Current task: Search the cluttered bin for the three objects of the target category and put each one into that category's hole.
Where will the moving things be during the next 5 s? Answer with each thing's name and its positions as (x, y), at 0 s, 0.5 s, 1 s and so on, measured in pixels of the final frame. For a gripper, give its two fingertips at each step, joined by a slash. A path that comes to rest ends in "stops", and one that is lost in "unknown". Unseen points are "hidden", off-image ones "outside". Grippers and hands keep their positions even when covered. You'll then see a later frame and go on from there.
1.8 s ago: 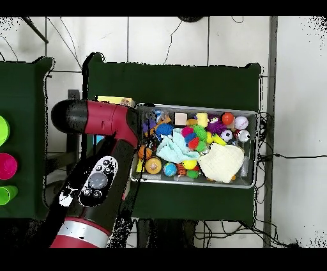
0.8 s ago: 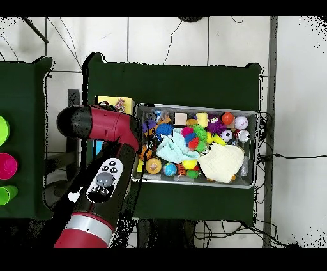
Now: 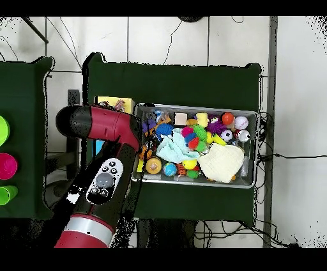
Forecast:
gripper: (117, 111)/(122, 118) (113, 112)/(119, 120) (114, 112)/(120, 119) (113, 112)/(119, 120) (114, 112)/(120, 120) (117, 112)/(122, 119) (125, 109)/(125, 109) (131, 98)/(131, 98) (131, 95)/(131, 95) (130, 97)/(130, 97) (125, 99)/(125, 99)

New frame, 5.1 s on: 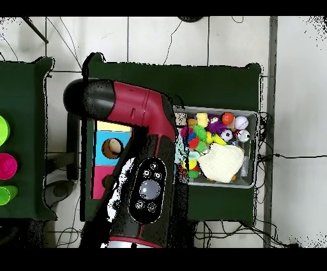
gripper: (123, 99)/(123, 99) (119, 103)/(119, 103) (121, 106)/(121, 106) (122, 112)/(122, 112) (117, 115)/(117, 115) (119, 119)/(119, 119) (125, 118)/(125, 118) (123, 117)/(123, 117) (123, 115)/(123, 115) (123, 114)/(123, 114) (122, 112)/(124, 115)

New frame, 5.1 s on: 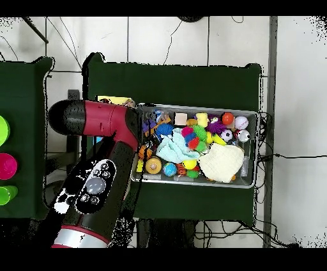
gripper: (120, 109)/(126, 117) (120, 109)/(127, 117) (120, 107)/(126, 116) (120, 104)/(127, 113) (120, 102)/(127, 111) (120, 102)/(127, 111) (123, 107)/(123, 107) (123, 107)/(123, 107) (128, 105)/(128, 105) (134, 103)/(134, 103) (134, 103)/(134, 103)

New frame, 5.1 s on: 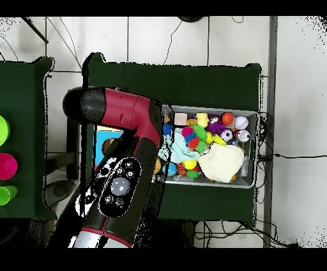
gripper: (135, 103)/(135, 103) (136, 106)/(136, 106) (133, 106)/(133, 106) (126, 106)/(126, 106) (119, 109)/(119, 109) (117, 112)/(117, 112) (119, 114)/(119, 114) (120, 114)/(120, 114) (115, 105)/(115, 105) (128, 94)/(128, 94) (153, 94)/(153, 94)

